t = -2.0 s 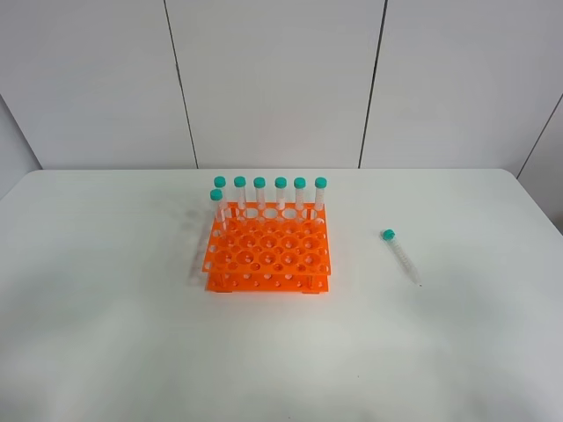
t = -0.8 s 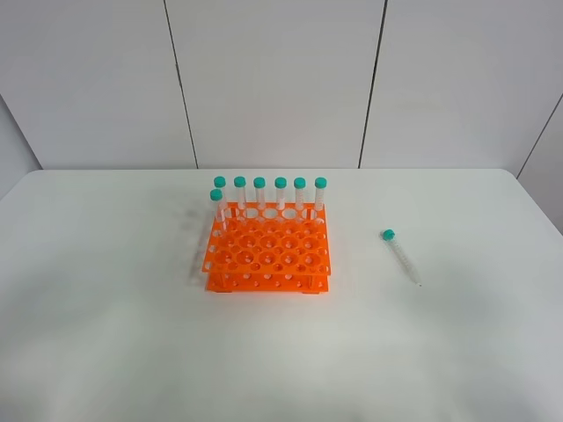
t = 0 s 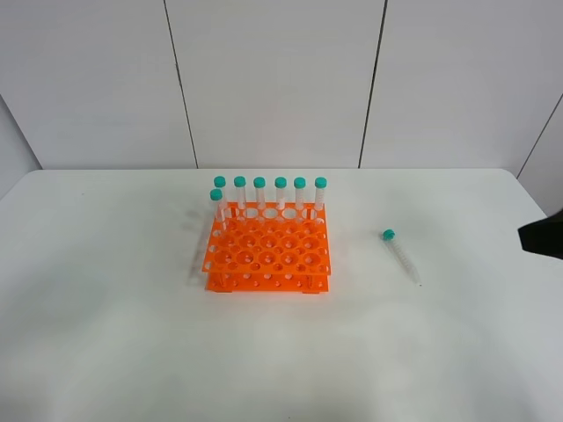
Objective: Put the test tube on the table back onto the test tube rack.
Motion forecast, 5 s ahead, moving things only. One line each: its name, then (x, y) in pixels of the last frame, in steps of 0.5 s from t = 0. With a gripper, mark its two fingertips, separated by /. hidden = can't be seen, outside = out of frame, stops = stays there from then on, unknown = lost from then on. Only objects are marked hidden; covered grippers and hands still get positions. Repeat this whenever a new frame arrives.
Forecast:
right gripper: (520, 239)/(561, 239) (445, 221)/(496, 218) (395, 258)/(438, 248) (403, 267)/(447, 256) (398, 277)/(442, 266) (397, 276)/(435, 267) (393, 272)/(430, 264) (391, 276)/(428, 268) (393, 278)/(428, 271) (407, 280)/(420, 278) (412, 275)/(424, 273)

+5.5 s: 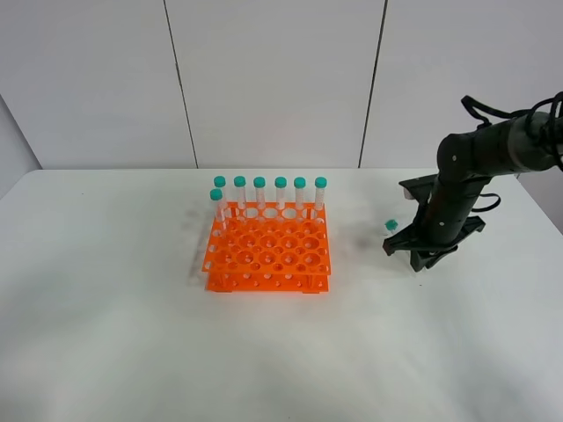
clear test tube with green cap: (405, 249) (407, 213) (404, 206) (422, 200) (445, 200) (451, 206) (412, 231) (398, 244) (395, 247) stops
right gripper: (416, 271)/(428, 267) (420, 240)/(431, 233) (419, 236)/(428, 224) (426, 239)/(439, 228) (440, 245)/(457, 231) (441, 255)/(459, 238) (407, 283)/(423, 265) (396, 299)/(411, 278) (395, 302)/(410, 281) stops

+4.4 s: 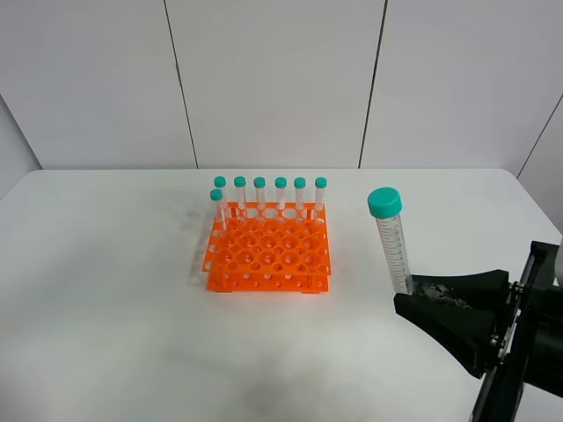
left gripper: outside (67, 261)/(18, 420) (163, 194)/(159, 337) (235, 167)/(242, 287) (338, 184)/(366, 329) (376, 176)/(423, 281) (393, 165)/(441, 262) (400, 168)/(438, 245) (409, 181)/(426, 217) (410, 182)/(425, 213) (411, 182)/(425, 212)

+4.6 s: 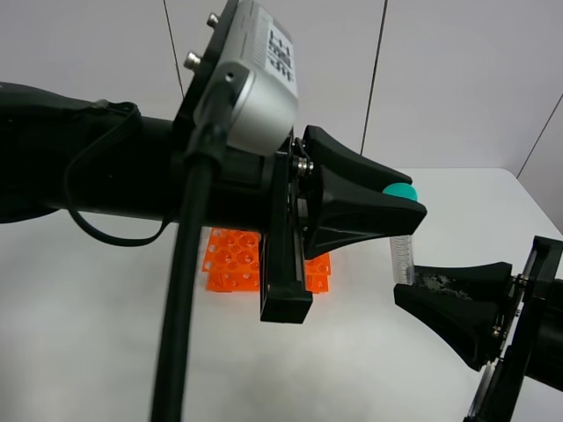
clear test tube with green cap: (402, 243) (399, 242) (397, 241) (394, 240) (392, 238) (389, 237) stops
right gripper: (395, 294)/(411, 273) (387, 311)/(409, 275) (378, 328)/(407, 276) (370, 346)/(405, 278) (419, 327)/(446, 283) (470, 307)/(490, 288) (514, 290)/(531, 289) (504, 260)/(527, 270) (473, 209)/(498, 236) (489, 204)/(536, 209) outside

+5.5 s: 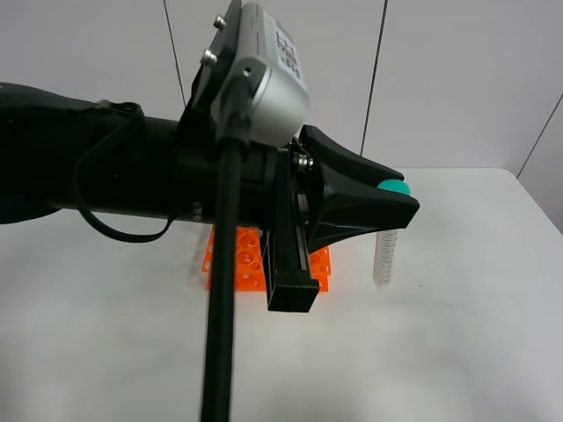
clear test tube with green cap: (387, 236) (386, 237) (385, 237) (385, 238) (385, 238) (384, 238) (359, 229) (333, 220) (284, 183) (248, 170) (239, 172)
left gripper: (403, 178)/(418, 207) (402, 178)/(417, 207) (402, 179)/(417, 208) (402, 180)/(417, 209) (401, 180)/(416, 209) (401, 180)/(416, 209) (375, 177)/(391, 203) (349, 173)/(364, 197) (290, 144)/(308, 157) (246, 138)/(263, 143) (232, 141)/(249, 144)

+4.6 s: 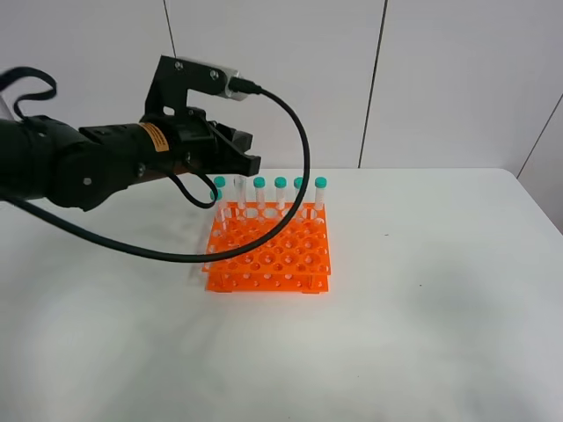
clear test tube with green cap: (238, 166) (239, 174) (239, 182) (241, 189) (242, 192) (240, 190) (240, 192) stops
left gripper: (233, 136)/(251, 139) (231, 143)/(248, 146) (229, 150)/(246, 152) (230, 158)/(246, 159) (231, 159)/(247, 161) (230, 158)/(245, 160) (229, 161)/(244, 162) stops

